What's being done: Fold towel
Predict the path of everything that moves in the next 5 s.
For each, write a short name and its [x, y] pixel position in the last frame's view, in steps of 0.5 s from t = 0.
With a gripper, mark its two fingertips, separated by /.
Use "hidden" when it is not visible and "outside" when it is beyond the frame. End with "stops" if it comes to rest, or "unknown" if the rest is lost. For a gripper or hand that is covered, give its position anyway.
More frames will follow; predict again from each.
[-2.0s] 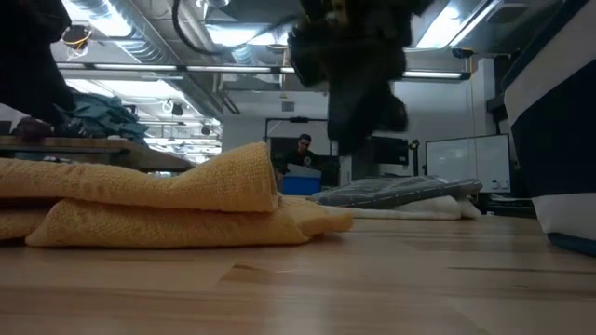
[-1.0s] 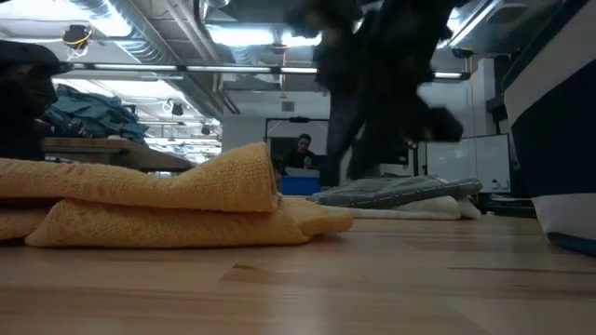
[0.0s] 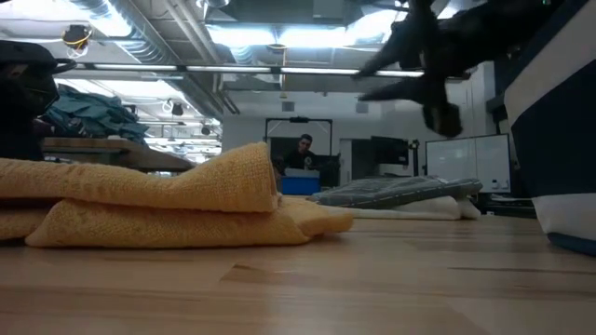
yellow towel: [163, 200] [163, 200] [163, 200] [163, 200] [163, 200] [162, 200] [155, 200] [145, 194] [153, 185] [202, 158] [270, 129]
robot's left gripper: [24, 198]/[38, 186] [54, 193]/[69, 180] [75, 202]/[91, 191] [91, 202]/[106, 191] [86, 208]/[101, 198] [80, 210]/[95, 200] [85, 209]/[101, 199] [107, 229]/[119, 219] [159, 180]/[159, 180] [227, 134]/[227, 134] [273, 103]/[273, 103]
robot's right gripper: [353, 85]/[360, 103] [320, 100]/[328, 120] [307, 141]/[321, 159] [324, 160]/[341, 177] [321, 156]/[339, 172] [314, 208]/[333, 223] [271, 218]/[287, 236] [218, 203]/[233, 220] [228, 184]/[229, 186] [244, 135]/[245, 136] [294, 110]/[294, 111]

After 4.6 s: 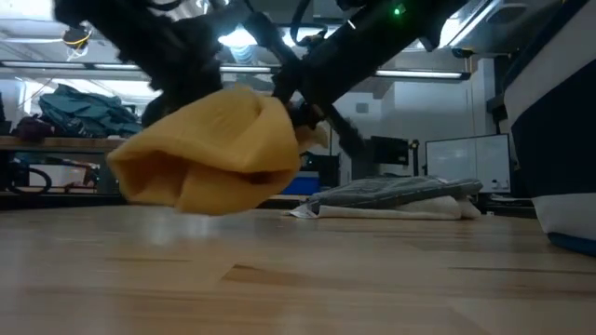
yellow towel: [214, 152] [284, 124] [349, 136] [372, 162] [371, 174] [368, 181] [369, 184] [371, 187] stops
robot's left gripper: [239, 125]/[239, 125] [282, 98]/[282, 97] [325, 112]/[325, 112] [353, 131]/[354, 131] [330, 152]/[333, 150] [317, 163]/[325, 159] [314, 166]/[324, 162] [316, 164]/[323, 163] [327, 148]/[333, 145] [333, 149]/[338, 148] [327, 196]/[332, 197]
robot's right gripper: [253, 133]/[254, 133] [302, 109]/[302, 109] [346, 118]/[347, 118] [383, 135]/[383, 135] [398, 152]/[399, 152] [417, 156]/[418, 156] [426, 156]/[427, 156] [420, 159]/[439, 156] [400, 118]/[419, 120] [366, 135]/[382, 137] [401, 181]/[416, 176]

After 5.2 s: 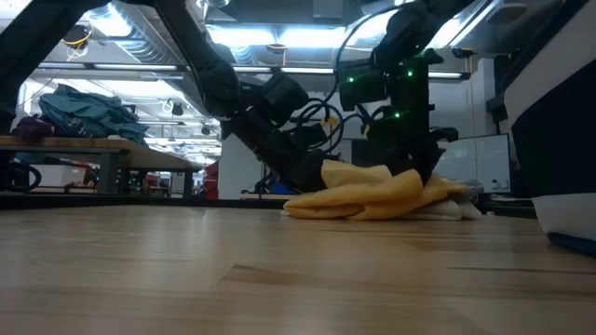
yellow towel: [372, 193] [372, 192] [372, 192] [372, 191] [360, 190] [289, 187] [215, 182] [203, 181] stops
gray checked towel: [398, 194] [398, 194] [398, 194] [397, 194] [391, 193] [350, 189] [298, 186] [289, 185] stops
white towel: [393, 210] [393, 210] [393, 210] [393, 210] [387, 210] [351, 209] [310, 206] [303, 206] stops
robot's left gripper: [326, 205]/[331, 206] [336, 151]/[342, 148] [351, 127]/[357, 126] [341, 188]/[349, 186] [328, 221]/[336, 216] [265, 215]/[270, 209] [204, 168]/[205, 165] [190, 85]/[195, 76] [188, 71]/[196, 60] [225, 115]/[242, 106] [231, 105]/[247, 97]
robot's right gripper: [407, 195]/[421, 189] [392, 151]/[408, 147] [377, 98]/[392, 97] [359, 55]/[373, 59] [357, 28]/[370, 32] [368, 36]/[380, 38] [370, 38]/[380, 42] [368, 64]/[376, 73] [390, 93]/[393, 101] [366, 86]/[367, 96] [349, 87]/[354, 94]

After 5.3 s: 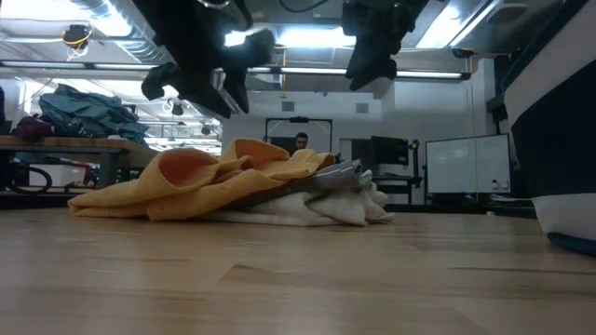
yellow towel: [203, 181] [203, 181] [203, 181] [203, 181] [203, 181] [211, 178] [225, 169] stops
gray checked towel: [289, 185] [289, 185] [289, 185] [289, 185] [289, 185] [296, 181] [294, 165] stops
robot's left gripper: [233, 115]/[248, 110] [219, 146]/[235, 144] [205, 130]/[223, 122] [128, 120]/[151, 111] [129, 162]/[156, 150] [169, 210]/[194, 201] [161, 200]/[185, 194] [117, 151]/[142, 141] [146, 135]/[167, 128] [112, 123]/[133, 121] [135, 159]/[155, 158]
robot's right gripper: [347, 78]/[351, 89] [357, 88]/[362, 97] [345, 76]/[349, 91] [309, 120]/[318, 137] [313, 142]/[323, 157] [319, 180]/[333, 195] [330, 170]/[342, 192] [363, 138]/[371, 159] [359, 144]/[367, 160] [341, 144]/[350, 159] [338, 157]/[349, 171]

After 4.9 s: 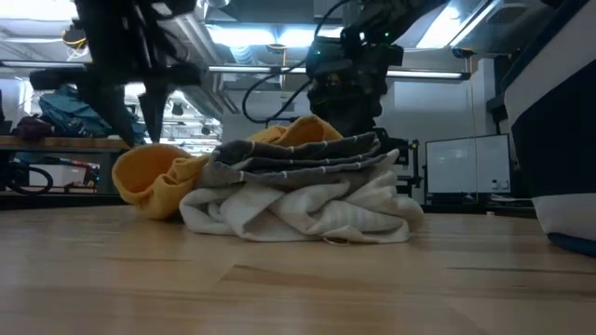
yellow towel: [222, 167] [222, 169] [251, 169] [266, 157] [277, 134] [281, 97] [288, 65] [300, 44] [320, 21] [338, 12] [368, 5]
gray checked towel: [293, 162] [293, 162] [335, 164] [341, 146] [349, 115] [361, 67] [367, 30] [366, 11] hidden hidden hidden
white towel: [303, 207] [303, 207] [341, 209] [369, 197] [389, 175] [396, 140] [406, 107] [420, 77] [440, 42] [463, 26] [503, 5]
robot's left gripper: [133, 145]/[154, 144] [135, 206]/[157, 201] [188, 220]/[208, 209] [248, 226]/[265, 209] [272, 195]/[286, 177] [291, 154]/[301, 139] [304, 102]/[304, 101] [322, 65]/[323, 65] [342, 17]/[342, 16] outside outside
robot's right gripper: [337, 150]/[348, 164] [340, 191]/[352, 203] [334, 221]/[348, 233] [315, 206]/[329, 224] [304, 154]/[317, 178] [308, 106]/[319, 133] [315, 72]/[325, 101] [331, 37]/[339, 68] outside/[352, 26] outside outside

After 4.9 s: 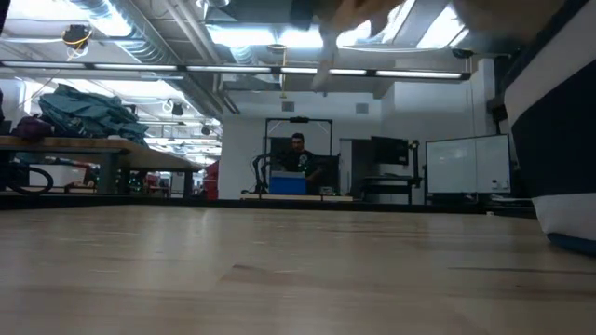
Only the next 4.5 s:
yellow towel: [368, 5] hidden hidden [508, 9] hidden [480, 61] [476, 64] [441, 89] [428, 95] [424, 96]
navy and white striped basket: [561, 135] [561, 135] [561, 135] [563, 136] [562, 137] [553, 134] [546, 134] [517, 133] [509, 134] [508, 134]
robot's left gripper: outside outside outside outside outside outside outside [490, 126]/[492, 125] [448, 94]/[449, 94] [434, 89]/[435, 89]

